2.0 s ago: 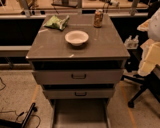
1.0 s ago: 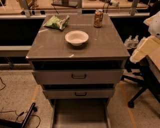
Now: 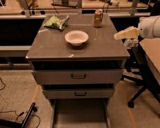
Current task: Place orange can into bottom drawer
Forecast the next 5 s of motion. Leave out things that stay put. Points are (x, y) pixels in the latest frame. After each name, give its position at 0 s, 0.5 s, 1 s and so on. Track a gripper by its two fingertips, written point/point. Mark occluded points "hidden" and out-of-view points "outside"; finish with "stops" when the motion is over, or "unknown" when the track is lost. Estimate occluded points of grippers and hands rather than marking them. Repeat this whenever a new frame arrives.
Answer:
robot gripper: (115, 37)/(140, 19) (115, 27)/(144, 12) (114, 24)/(144, 10) (109, 22)/(138, 10) (101, 20)/(127, 11) (95, 19)/(119, 11) (92, 18)/(116, 10) (91, 18)/(114, 10) (90, 18)/(112, 10) (89, 18)/(110, 12) (88, 18)/(108, 14)

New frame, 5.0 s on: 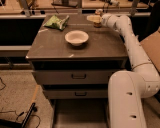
orange can: (98, 18) (98, 18) (97, 18) (96, 18) (96, 18) (97, 18) (103, 14) (112, 11) (120, 8) (127, 11) (130, 17)
robot gripper: (88, 18)/(108, 14) (88, 19)/(106, 14) (90, 18)/(101, 14) (91, 17)/(98, 15) (92, 17)/(99, 15) (92, 17)/(99, 14) (98, 14)/(104, 10) (106, 10)/(113, 7) (114, 6)/(122, 3) (120, 9)/(129, 6) (123, 17)/(134, 13)

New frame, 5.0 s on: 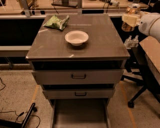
orange can: (130, 17) (133, 31) (135, 47) (136, 62) (139, 73) (142, 83) (146, 92) (143, 101) (140, 106) (135, 109) (125, 110)
robot gripper: (123, 17)/(134, 13) (124, 30)/(136, 26) (126, 45)/(139, 40) (128, 60)/(141, 57) (131, 72)/(144, 68) (135, 82)/(147, 78) (139, 92)/(150, 88) (137, 101)/(147, 96) (134, 107)/(144, 101) (129, 111)/(138, 104) (120, 112)/(128, 105)

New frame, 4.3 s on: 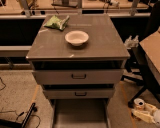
orange can: (138, 109) (128, 110) (118, 110) (108, 112) (98, 115) (94, 114) (92, 113) (92, 113) (90, 113) (88, 114) (87, 115)
robot gripper: (132, 111)/(142, 104) (123, 112)/(131, 104) (114, 113)/(121, 105) (104, 115)/(110, 106) (94, 118)/(100, 110) (91, 117)/(96, 109) (88, 116)/(94, 108) (88, 115)/(94, 108) (87, 115)/(92, 108) (85, 117)/(90, 109) (84, 118)/(89, 110)

